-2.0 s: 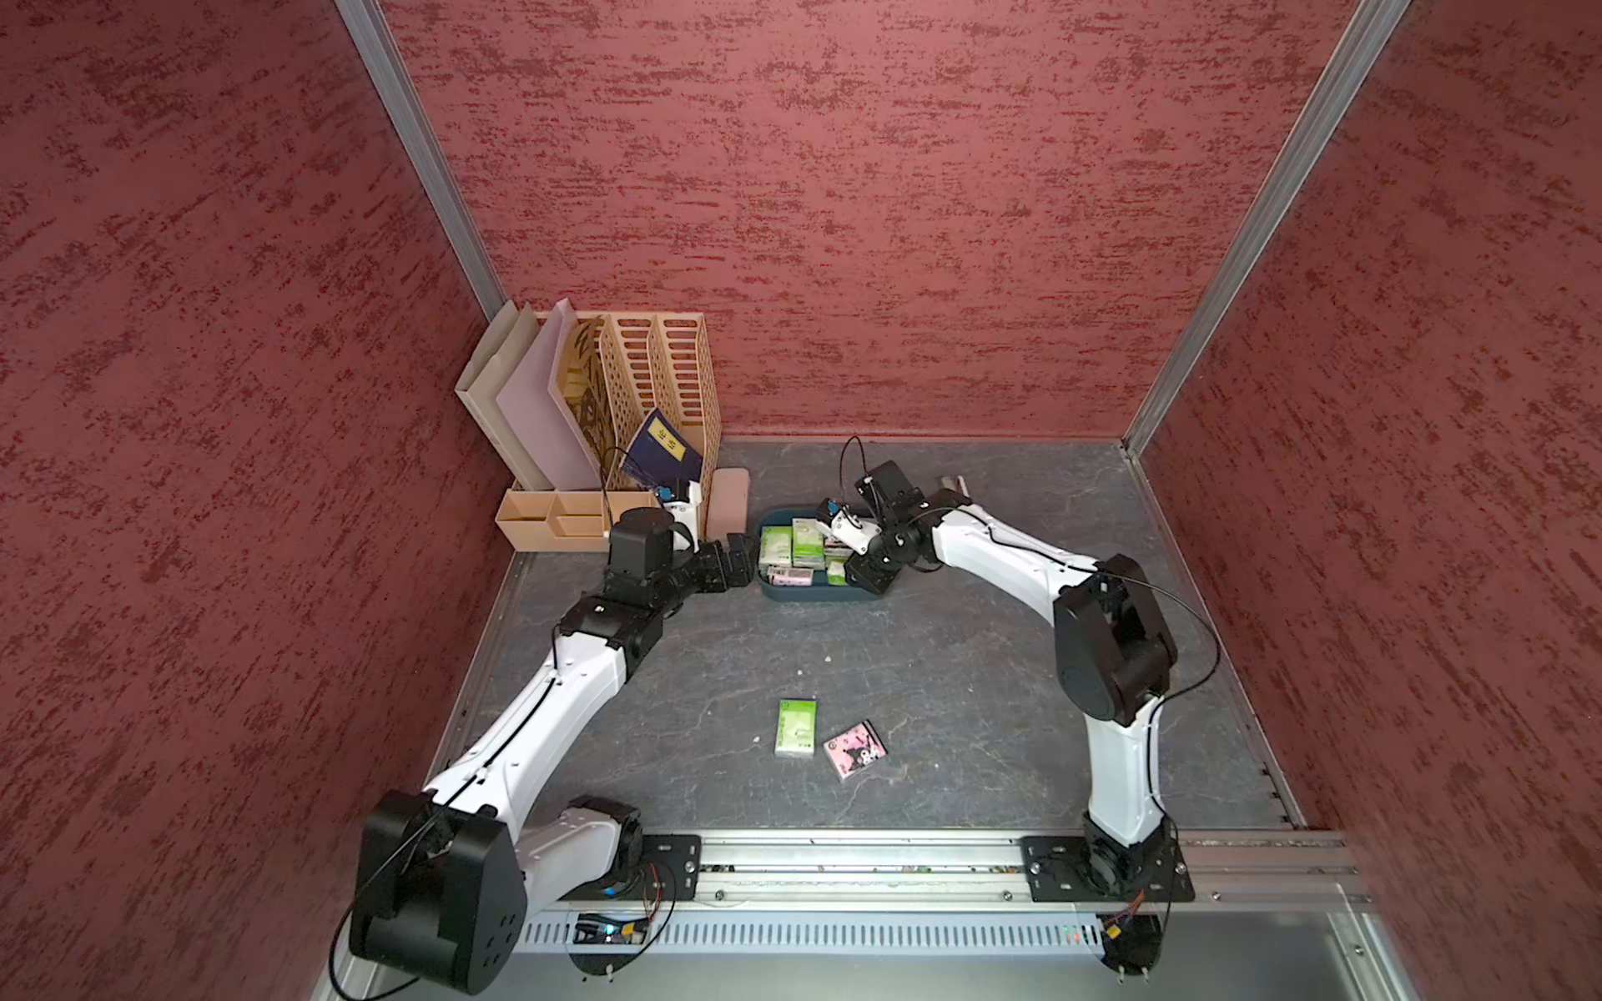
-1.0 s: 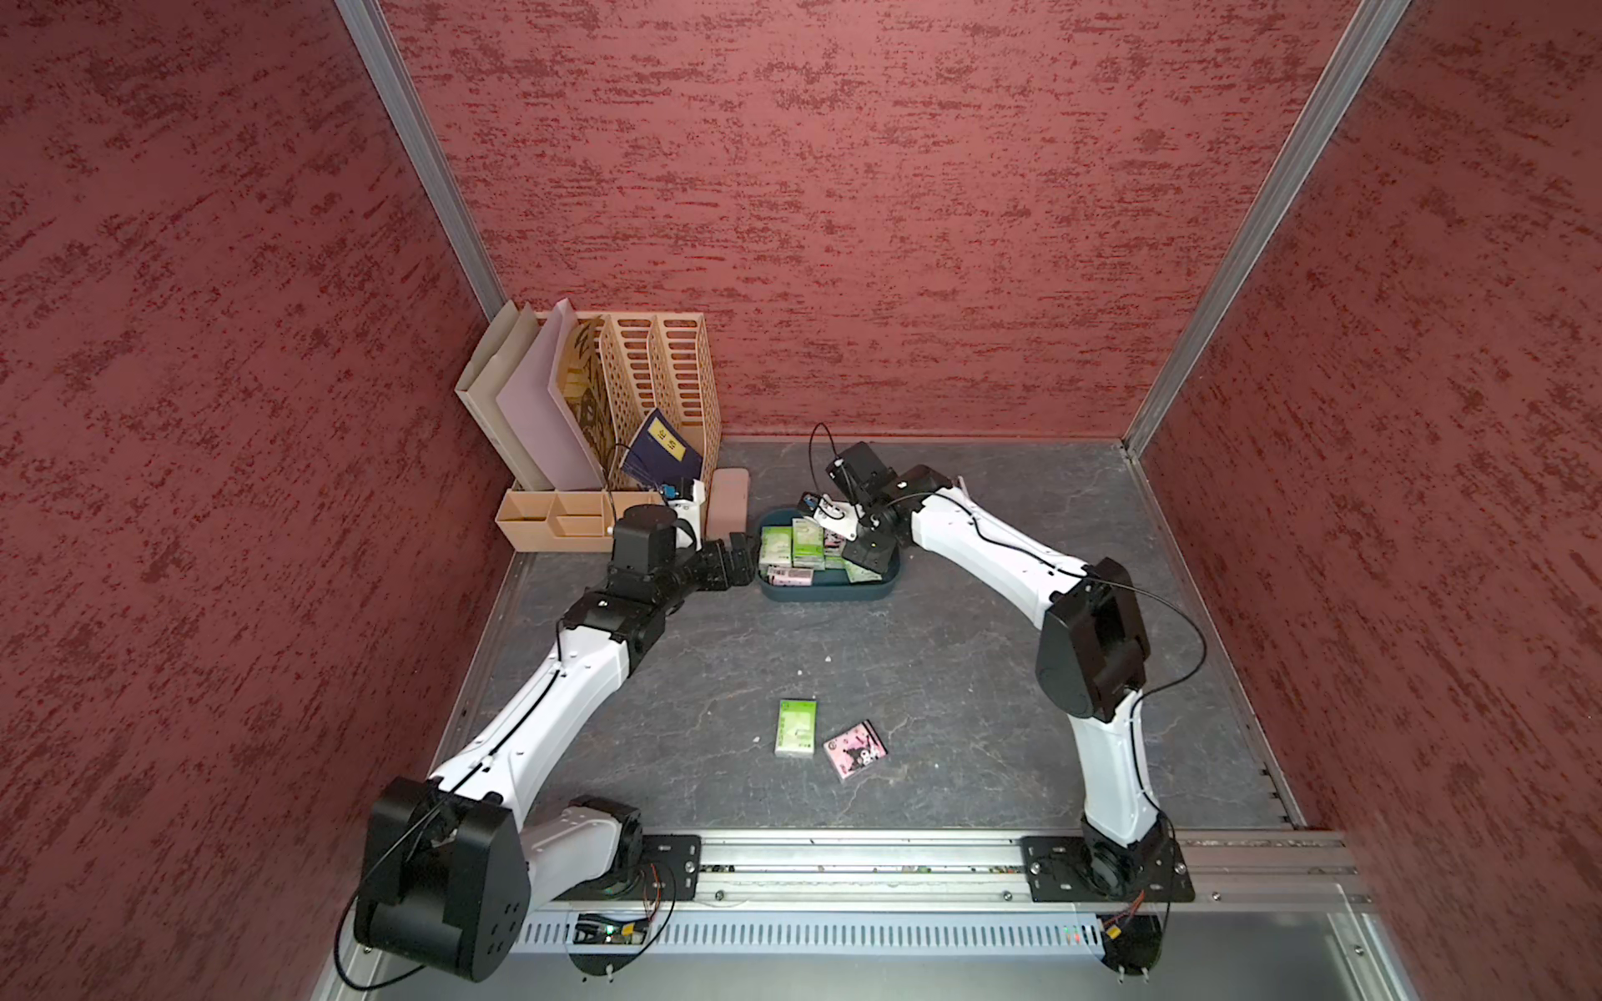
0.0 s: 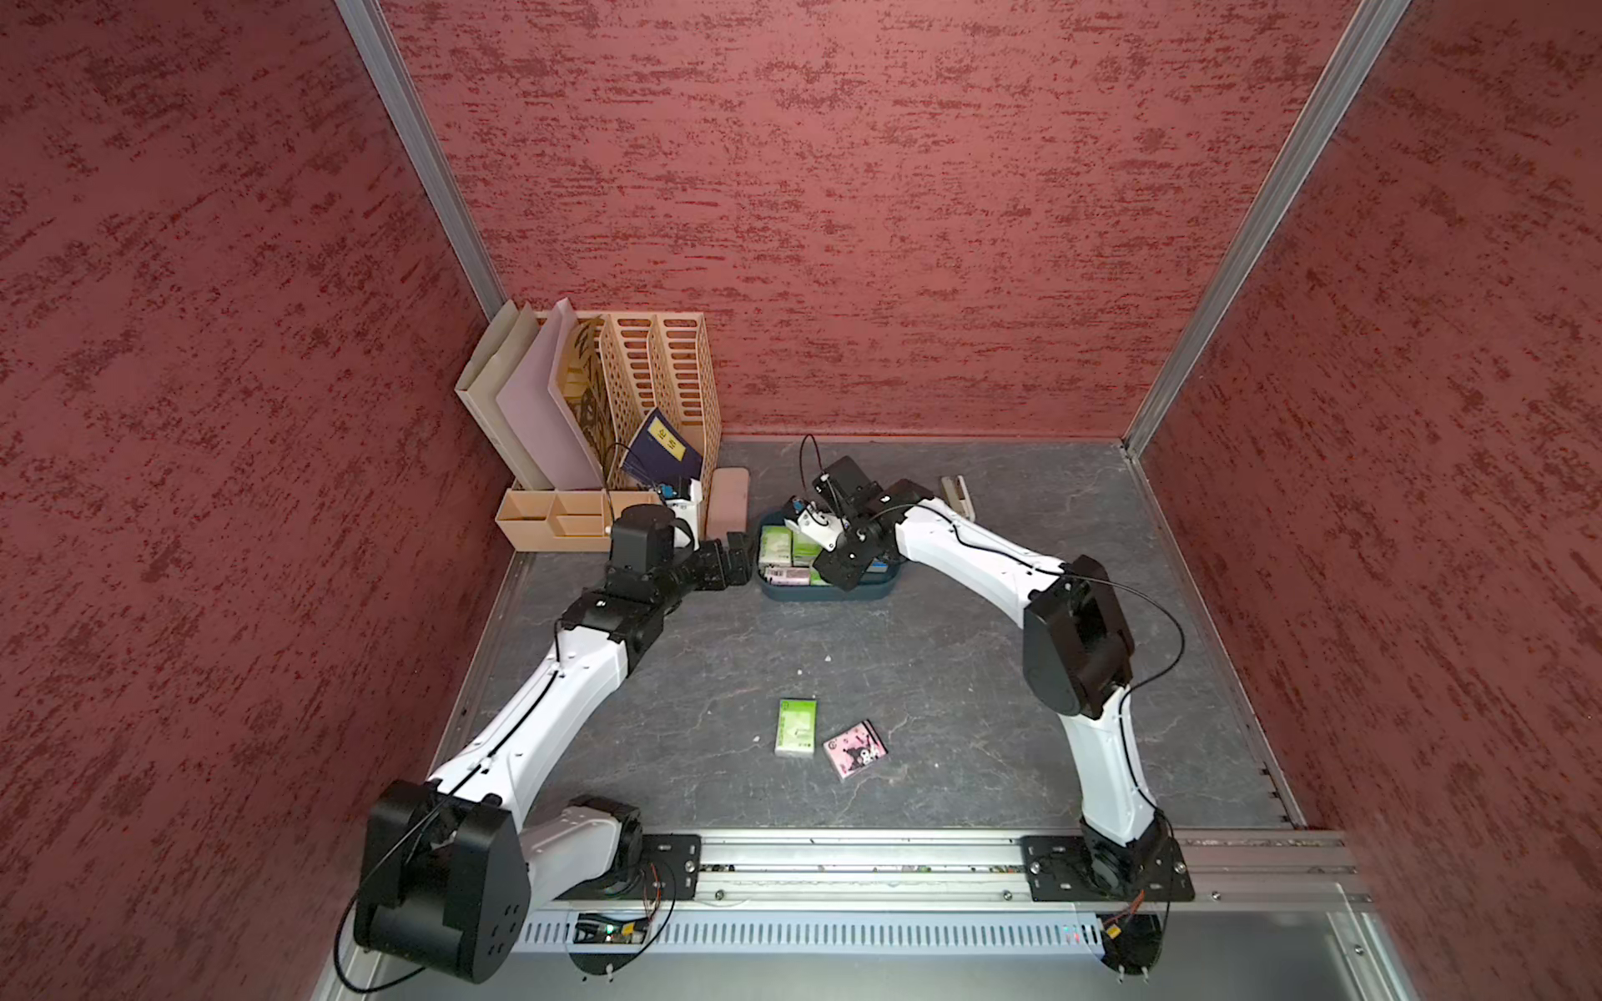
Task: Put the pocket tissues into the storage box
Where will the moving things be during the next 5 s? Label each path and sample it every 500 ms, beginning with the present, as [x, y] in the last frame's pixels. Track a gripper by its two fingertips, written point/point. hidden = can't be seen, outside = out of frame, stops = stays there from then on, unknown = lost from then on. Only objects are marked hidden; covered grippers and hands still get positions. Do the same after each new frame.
green tissue pack: [796, 726] [796, 726] [796, 726] [796, 726] [803, 729] [806, 690] [802, 575] [807, 561] [812, 548] [820, 536] [830, 529]
robot's left gripper: [699, 541]/[755, 540] [702, 546]/[757, 545] [745, 616]/[803, 626] [761, 711]/[813, 717] [785, 721]/[806, 722] [796, 707]/[798, 707] [789, 564]/[791, 564] [792, 553]/[794, 553] [760, 549]/[811, 551] [739, 540]/[790, 538] [741, 550]/[792, 546]
robot's right gripper: [828, 576]/[844, 554] [853, 561]/[879, 542] [874, 531]/[907, 519] [883, 538]/[916, 527] [884, 543]/[916, 531] [881, 555]/[913, 544] [848, 551]/[869, 544] [809, 549]/[824, 544] [819, 545]/[822, 544] [824, 531]/[828, 527] [830, 519]/[834, 515]

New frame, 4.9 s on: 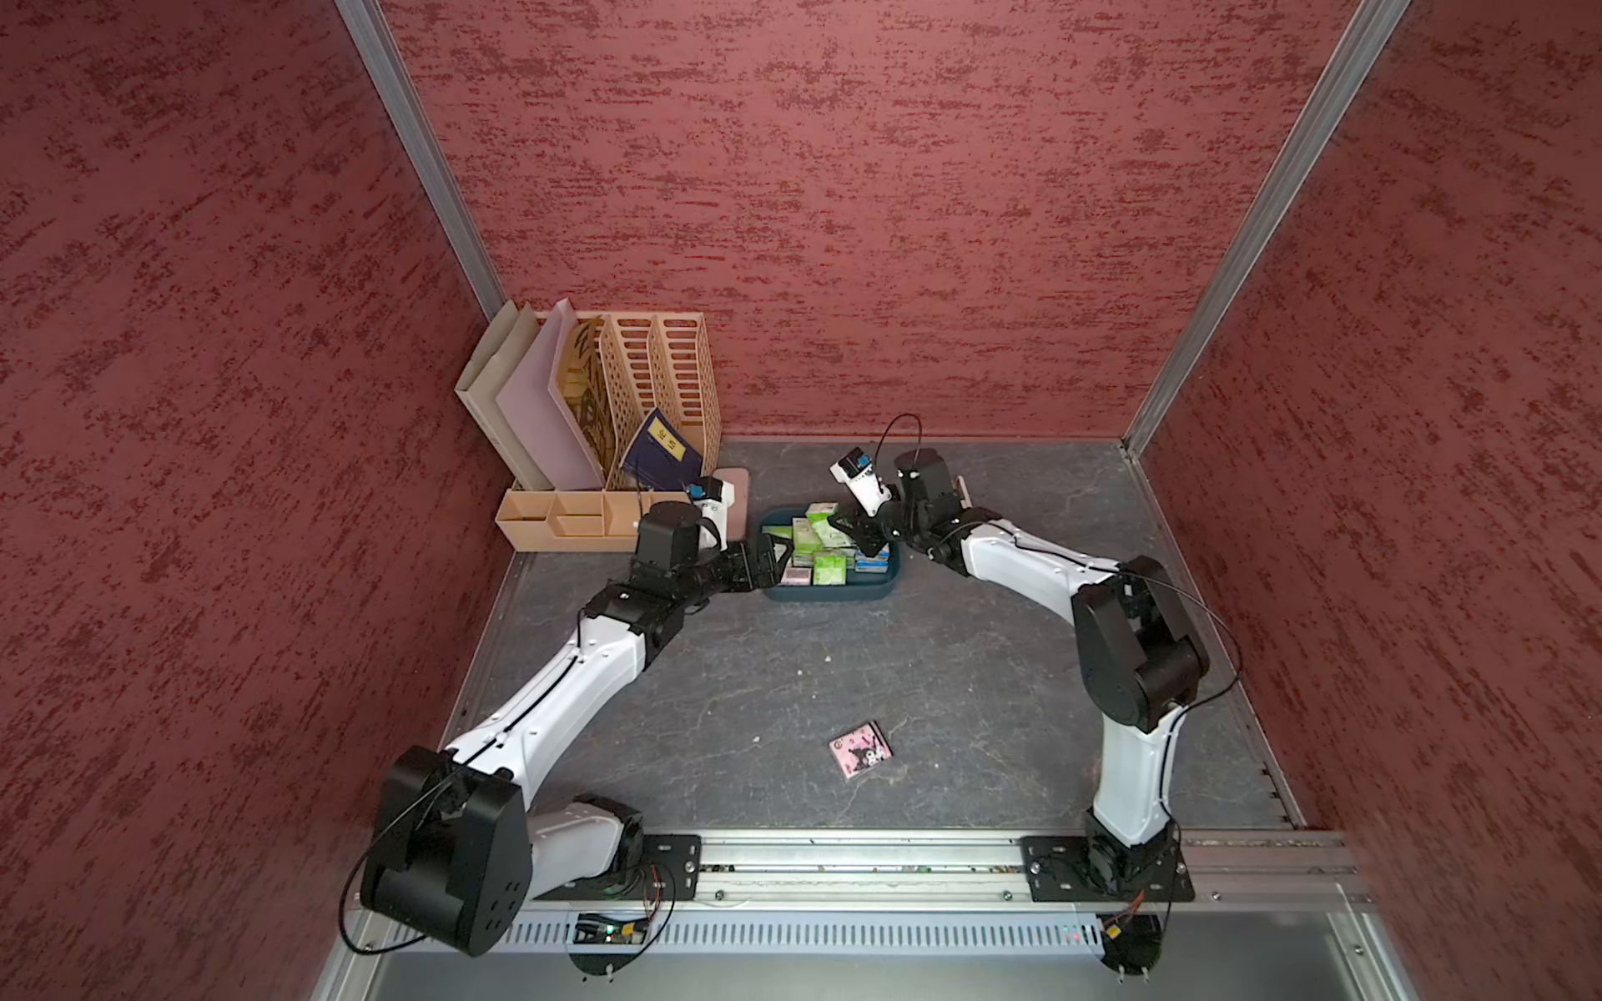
green tissue pack: [829, 528] [835, 535] [844, 556] [838, 566] [835, 567] [840, 570] [847, 571] stops
robot's right gripper: [831, 520]/[835, 515] [832, 520]/[836, 516] [845, 542]/[849, 538] [840, 557]/[843, 553] [826, 561]/[830, 557] [830, 562]/[850, 544] [842, 561]/[863, 542] [845, 579]/[864, 557] [845, 572]/[846, 571] [860, 551]/[862, 549] [866, 570]/[867, 567]

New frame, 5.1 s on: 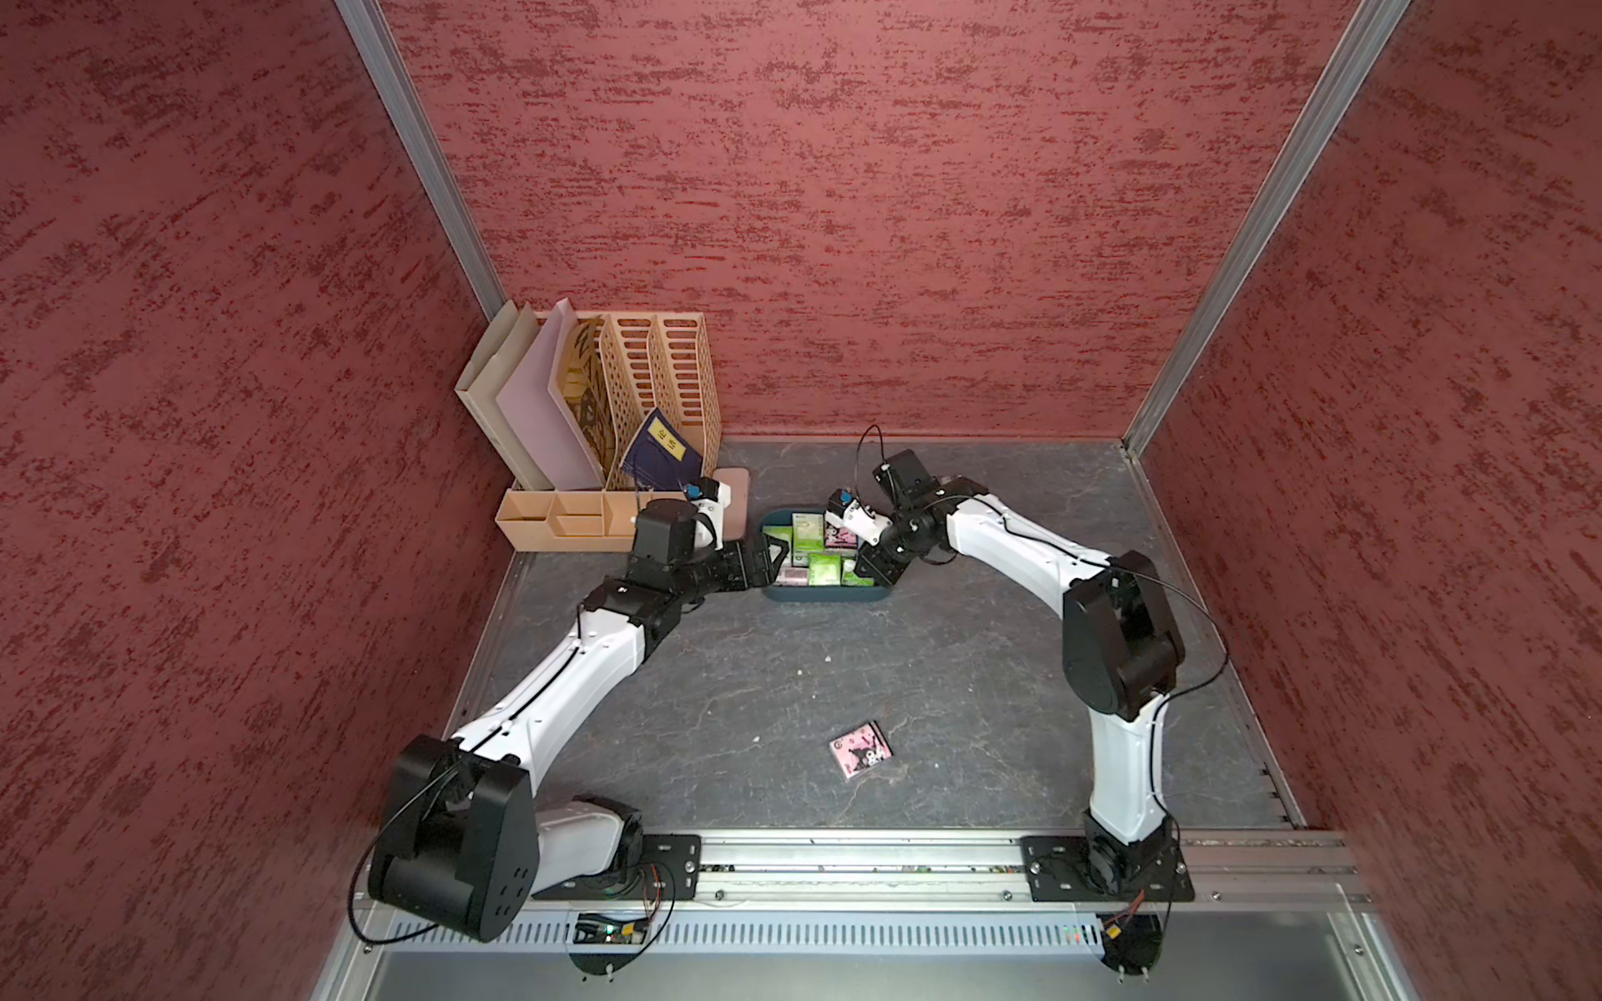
robot's right gripper: [860, 571]/[862, 569] [847, 580]/[862, 562] [829, 523]/[841, 511] [813, 565]/[824, 550] [813, 566]/[823, 551] [811, 567]/[820, 552] [816, 559]/[817, 559] [823, 544]/[824, 544] [823, 560]/[824, 559] [815, 564]/[816, 563] [821, 545]/[822, 544]

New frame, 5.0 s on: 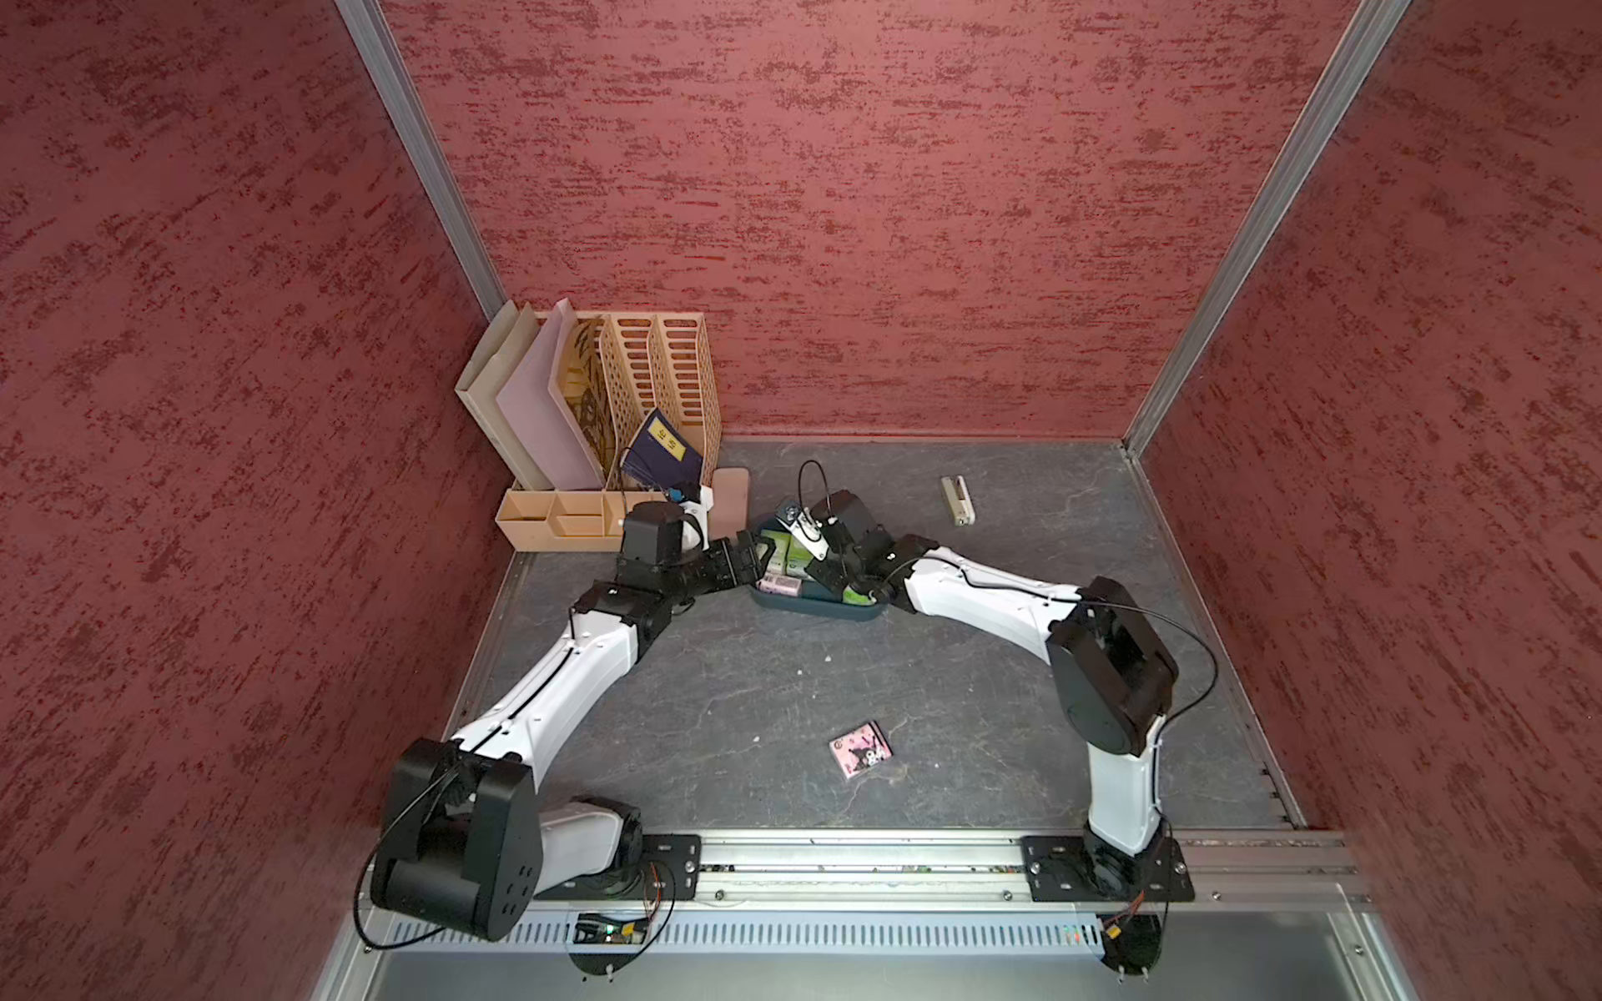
robot's right gripper: [821, 545]/[822, 544] [798, 540]/[799, 539] [783, 560]/[792, 547] [798, 533]/[815, 519] [831, 571]/[835, 568] [829, 590]/[830, 589] [815, 582]/[815, 582] [819, 567]/[839, 550] [855, 575]/[875, 556] [860, 595]/[868, 586] [847, 587]/[850, 584]

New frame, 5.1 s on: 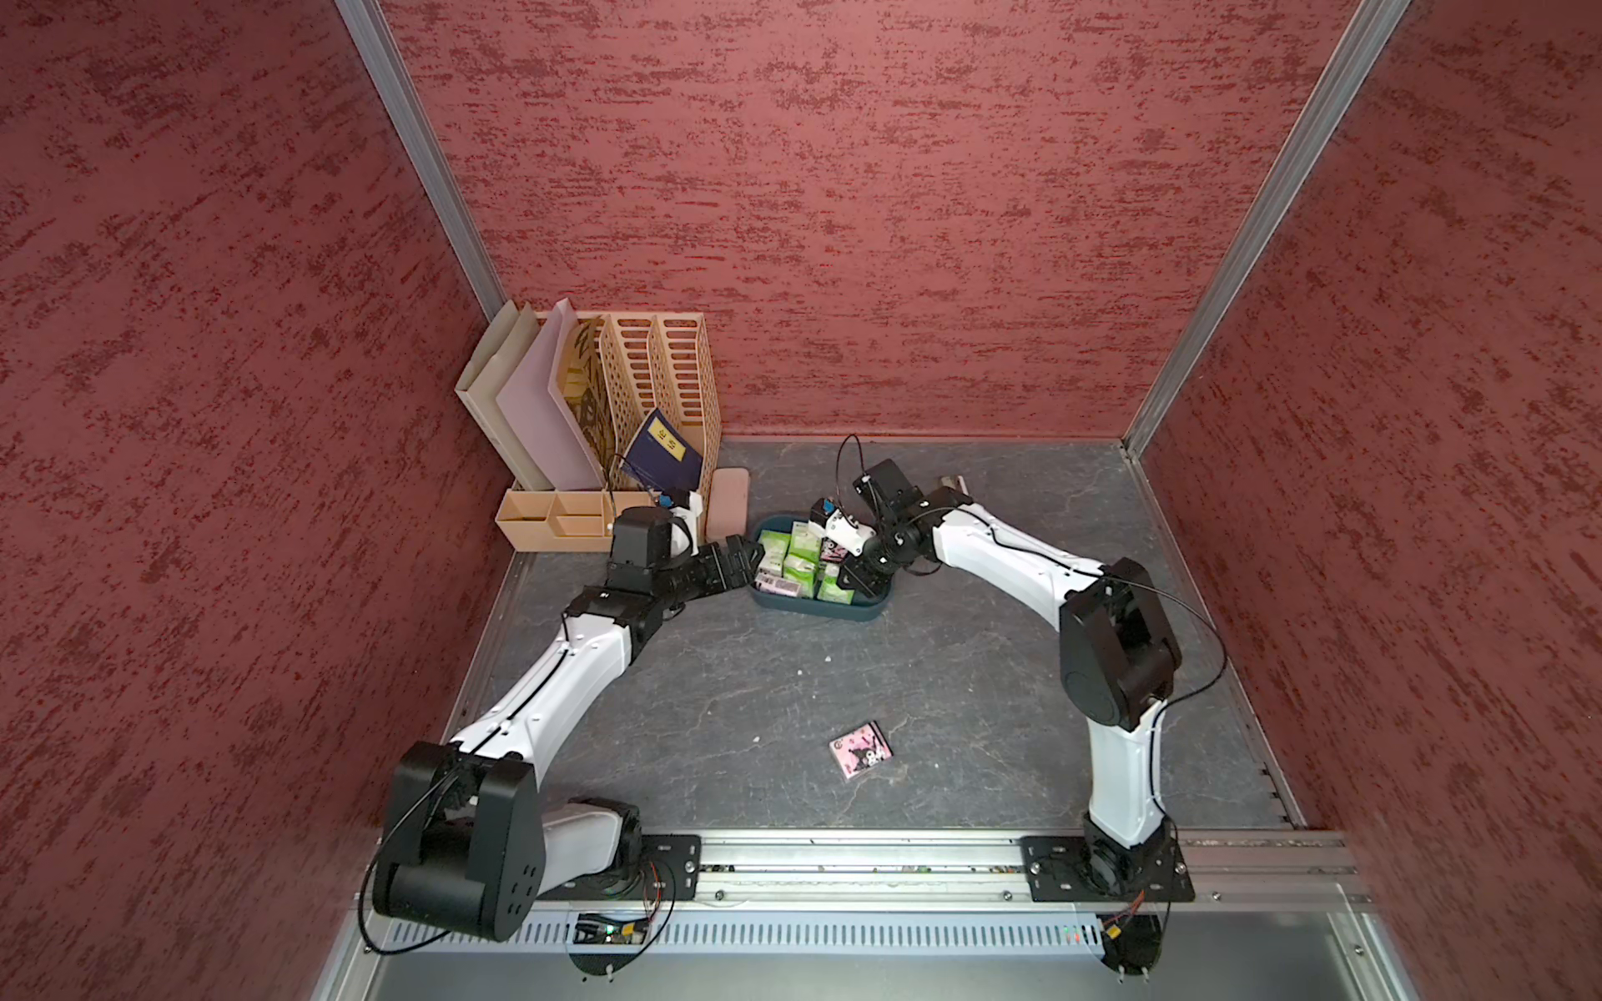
pink tissue pack: [861, 748] [861, 748] [861, 748] [861, 748] [861, 748] [861, 748] [857, 720] [845, 647] [831, 582] stops
robot's left gripper: [714, 563]/[762, 550] [714, 563]/[761, 550] [714, 564]/[762, 551] [761, 571]/[811, 580] [813, 673]/[854, 708] [843, 717]/[866, 738] [859, 743]/[859, 743] [835, 612]/[835, 612] [819, 569]/[820, 570] stops
robot's right gripper: [841, 584]/[843, 580] [818, 592]/[823, 585] [807, 590]/[824, 568] [864, 512]/[900, 494] [918, 523]/[957, 516] [918, 534]/[954, 529] [920, 548]/[956, 543] [912, 545]/[945, 539] [860, 537]/[881, 522] [831, 558]/[845, 544] [830, 564]/[831, 563]

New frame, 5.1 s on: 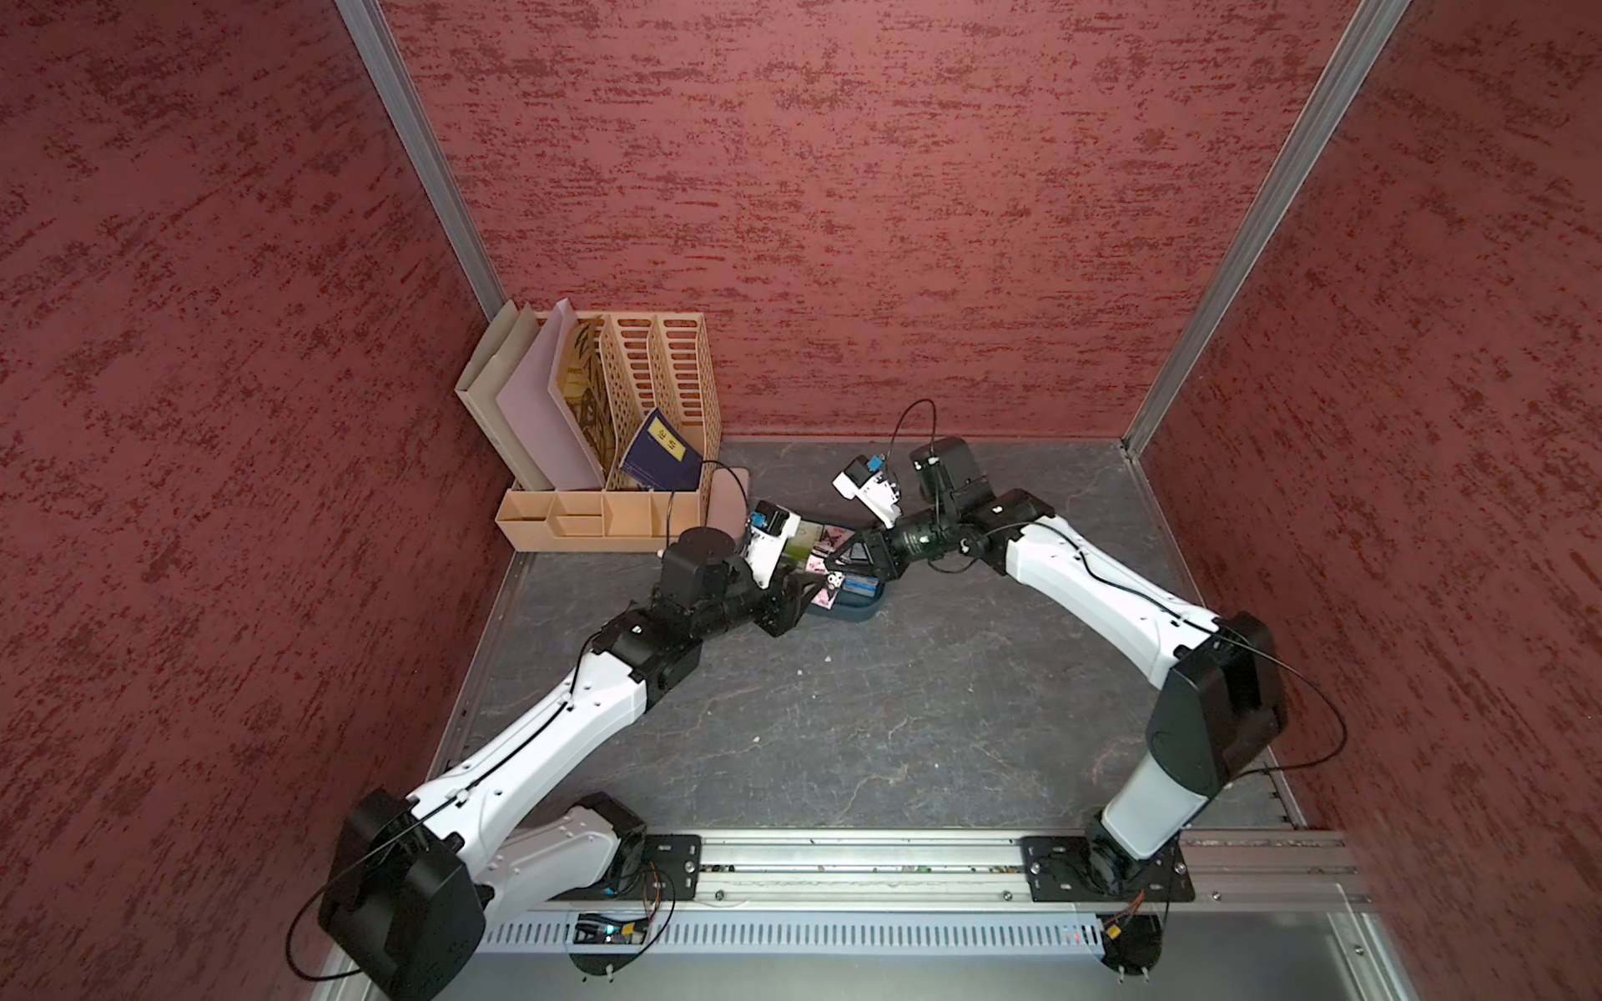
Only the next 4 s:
robot's left gripper: [796, 563]/[823, 580] [738, 534]/[788, 539] [739, 541]/[787, 543] [729, 542]/[777, 541] [666, 508]/[723, 502] [605, 555]/[664, 539] [598, 571]/[659, 558] [612, 569]/[670, 560] [627, 554]/[685, 552]
robot's right gripper: [829, 562]/[832, 560] [859, 552]/[864, 548] [859, 561]/[863, 556] [845, 573]/[858, 558] [848, 529]/[888, 496] [963, 537]/[1025, 525] [1037, 547]/[1102, 554] [1012, 575]/[1071, 576] [1014, 560]/[1074, 562]

